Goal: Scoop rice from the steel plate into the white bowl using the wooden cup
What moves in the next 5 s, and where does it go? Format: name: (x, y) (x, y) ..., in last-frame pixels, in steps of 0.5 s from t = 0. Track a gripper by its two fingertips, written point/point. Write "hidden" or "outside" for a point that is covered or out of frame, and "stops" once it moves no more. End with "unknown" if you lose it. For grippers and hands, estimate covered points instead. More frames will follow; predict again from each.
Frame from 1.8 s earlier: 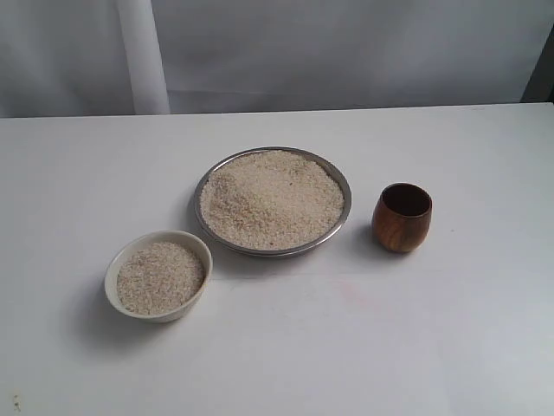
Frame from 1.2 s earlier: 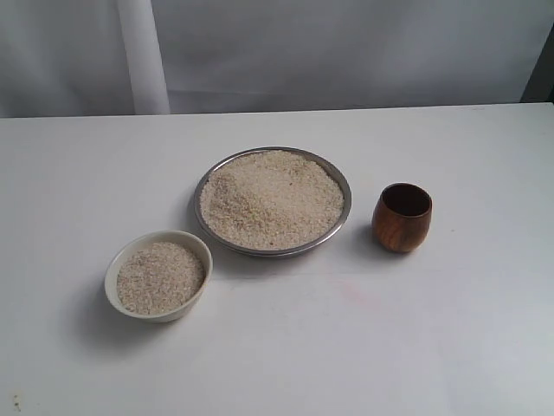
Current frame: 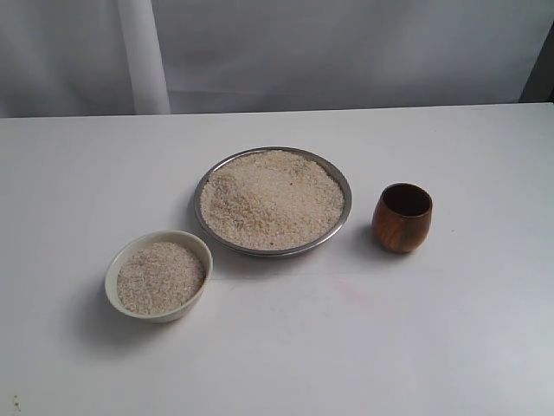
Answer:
robot's right gripper: outside (524, 89)/(524, 89) (412, 182)/(412, 182) (447, 245)/(447, 245) (439, 270)/(439, 270) (408, 274)/(470, 261) (403, 263)/(471, 250) (377, 231)/(440, 220) (360, 219)/(419, 209) (356, 216)/(414, 207) (359, 229)/(413, 220)

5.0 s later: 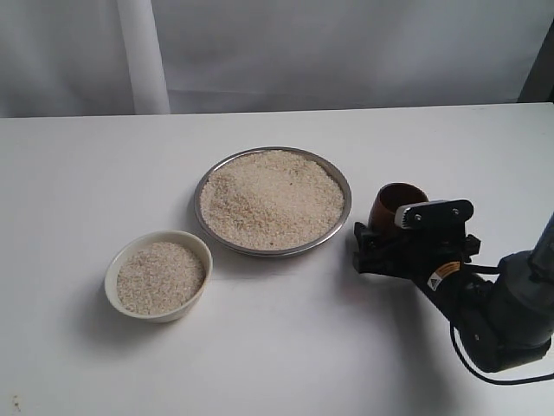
wooden cup: (398, 217) (394, 213) (396, 176) (397, 138) (378, 130) (337, 139) (320, 151) (323, 167) (315, 176) (299, 184) (288, 187)
robot's right gripper: (359, 229)/(413, 220) (355, 211)/(405, 203) (359, 209)/(406, 199) (363, 174)/(407, 138) (368, 148)/(403, 103) (326, 177)/(330, 120) (323, 177)/(310, 130) (339, 188)/(321, 146) (331, 193)/(313, 152) (312, 205)/(291, 164) (302, 215)/(284, 173)

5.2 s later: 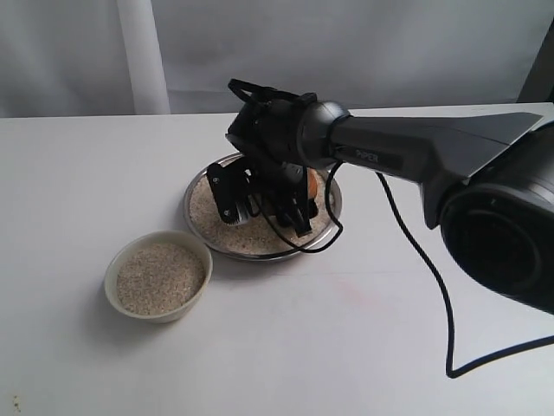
wooden cup: (286, 188) (274, 191) (256, 197) (250, 193) (250, 182) (251, 168) (234, 190) (194, 215) (177, 221) (154, 218) (146, 211)
steel plate of rice: (263, 205) (256, 206) (243, 207) (238, 208) stops
white bowl of rice: (158, 276) (158, 276) (151, 281) (147, 283) stops
robot's right gripper: (297, 218)/(280, 176) (286, 224)/(270, 181) (259, 234)/(250, 188) (242, 233)/(244, 188) (228, 228)/(241, 187) (238, 201)/(258, 160) (222, 228)/(238, 179) (194, 234)/(187, 176) (190, 244)/(161, 192) (181, 242)/(139, 199) (174, 223)/(123, 185)

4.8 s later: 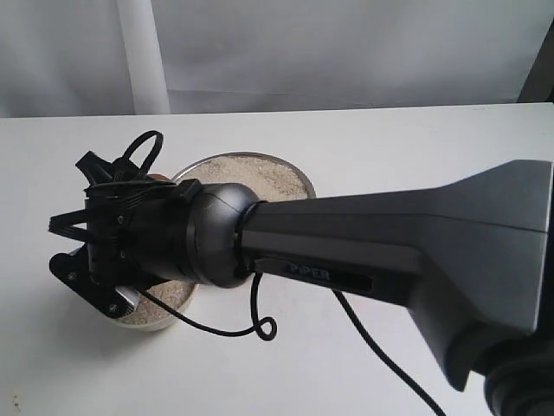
wooden cup: (145, 214) (147, 207) (149, 198) (140, 193) (186, 130) (239, 132) (278, 140) (270, 165) (265, 177) (258, 183) (238, 195)
robot's right gripper: (176, 227)/(129, 187) (180, 211)/(128, 176) (179, 205)/(124, 172) (171, 200)/(112, 168) (191, 149)/(210, 88) (284, 127)/(299, 70) (290, 144)/(280, 94) (273, 162)/(254, 118) (268, 175)/(246, 133) (257, 179)/(236, 137) (236, 190)/(213, 148)

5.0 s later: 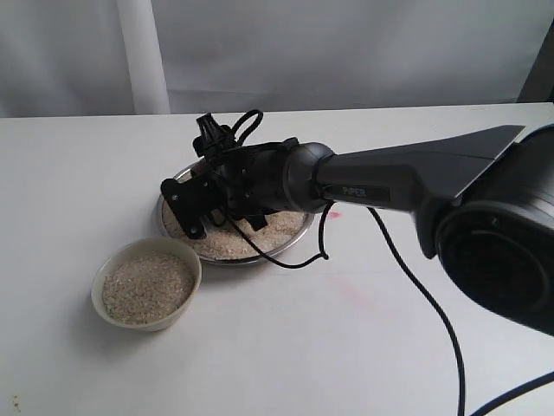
wooden cup: (238, 195) (229, 203) (225, 210) (229, 188) (233, 166) (210, 190) (187, 213) (164, 229) (145, 215) (141, 212) (146, 218)
robot's right gripper: (236, 190)/(213, 148) (227, 213)/(216, 166) (219, 225)/(224, 177) (220, 210)/(240, 167) (219, 190)/(248, 150) (214, 195)/(233, 144) (180, 221)/(170, 160) (164, 249)/(131, 197) (160, 226)/(114, 183) (156, 217)/(102, 181) (173, 223)/(116, 194)

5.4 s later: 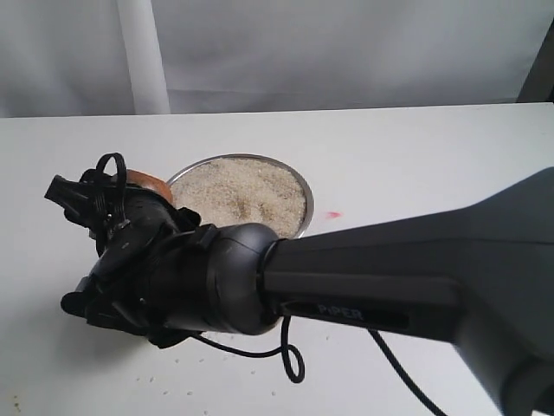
wooden cup: (138, 208) (206, 149) (264, 130) (256, 151) (259, 151) (260, 160) (248, 167) (242, 181) (236, 195) (229, 206) (223, 211)
steel plate of rice: (233, 211) (233, 211) (233, 211) (233, 211) (233, 211) (233, 211) (233, 211) (232, 212) (232, 212) (228, 214) (223, 218)
white bowl of rice: (141, 287) (141, 287) (141, 287) (141, 287) (141, 287) (141, 287) (141, 287) (141, 288) (140, 288) (136, 291) (130, 296)
robot's right gripper: (160, 210)/(98, 186) (221, 168)/(201, 110) (270, 134)/(254, 82) (264, 159)/(235, 121) (270, 159)/(240, 123) (273, 168)/(244, 134) (262, 177)/(233, 141) (239, 192)/(211, 154) (234, 201)/(210, 161) (229, 213)/(212, 168) (223, 218)/(219, 170)

